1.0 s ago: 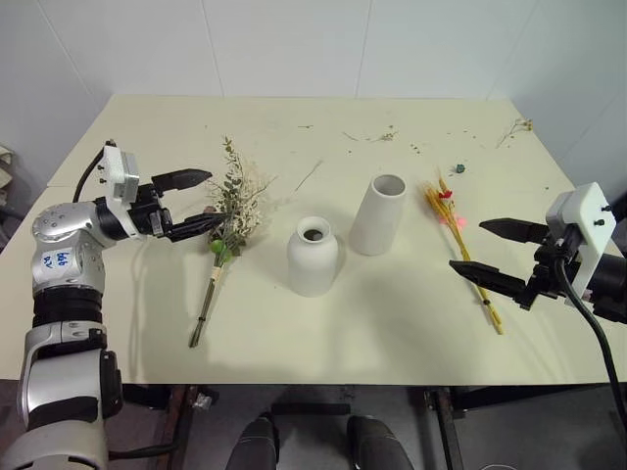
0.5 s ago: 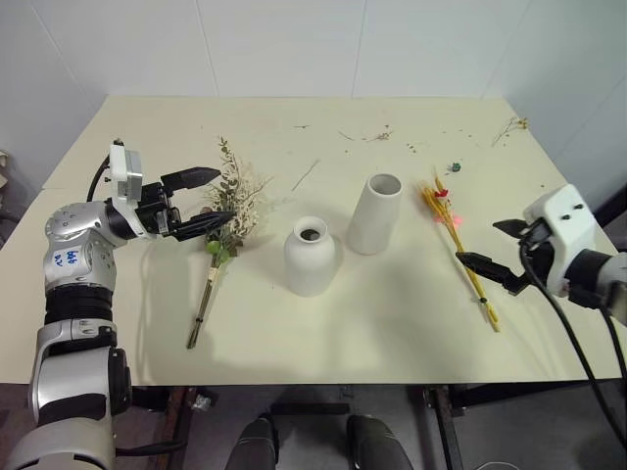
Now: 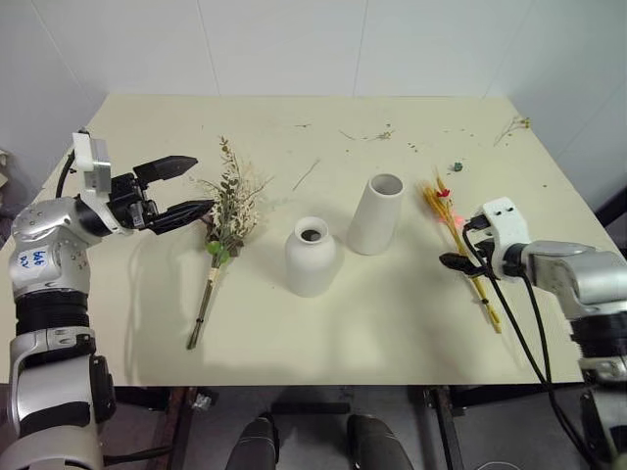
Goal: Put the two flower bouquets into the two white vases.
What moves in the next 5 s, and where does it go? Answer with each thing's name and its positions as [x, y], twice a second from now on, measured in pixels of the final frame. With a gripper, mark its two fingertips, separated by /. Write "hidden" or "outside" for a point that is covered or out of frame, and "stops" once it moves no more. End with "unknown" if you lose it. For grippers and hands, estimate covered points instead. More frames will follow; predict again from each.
yellow wheat bouquet: [454, 231] [454, 231] [461, 224] [488, 55] [402, 61] [382, 64] [365, 96] [373, 96] stops
bouquet of pink roses and white flowers: [224, 226] [224, 226] [224, 226] [224, 226] [224, 226] [224, 226] [224, 226] [224, 226] [224, 226] [224, 226] [220, 179]
left gripper: [198, 161]/[215, 203] [190, 155]/[209, 199] [196, 157]/[214, 201] [206, 155]/[222, 199] [207, 161]/[222, 205] [202, 165]/[219, 208] [198, 165]/[218, 207] [184, 171]/[216, 203] [181, 237]/[216, 259] [203, 262]/[228, 284] [213, 240]/[220, 243]
right gripper: [470, 236]/[439, 258] [467, 230]/[440, 245] [467, 233]/[459, 235] [485, 57]/[476, 58] [410, 20]/[399, 17] [378, 94]/[368, 91] [405, 88]/[365, 108] [426, 187]/[406, 232] [438, 197]/[416, 238] [436, 194]/[415, 232] [439, 192]/[417, 231]

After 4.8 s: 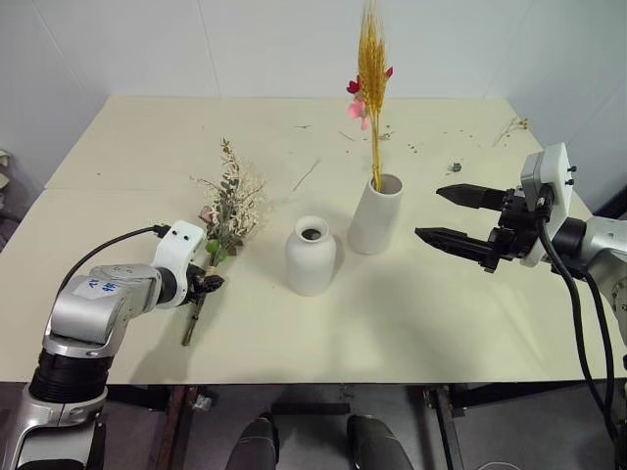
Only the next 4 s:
bouquet of pink roses and white flowers: [225, 224] [212, 111] [211, 41] [253, 49] [295, 57] [322, 75] [333, 109] [357, 138] [373, 147]
left gripper: [218, 277]/[224, 281] [207, 184]/[213, 186] [238, 85]/[245, 91] [278, 104]/[285, 109] [319, 122]/[325, 128] [341, 159]/[346, 165] [333, 188]/[348, 198] [311, 187]/[326, 217] [294, 171]/[306, 214]
right gripper: [436, 191]/[414, 230] [445, 194]/[421, 232] [441, 211]/[422, 256] [441, 223]/[425, 271] [442, 236]/[427, 287] [444, 238]/[430, 290] [447, 233]/[432, 285] [451, 230]/[437, 282] [457, 225]/[443, 277]

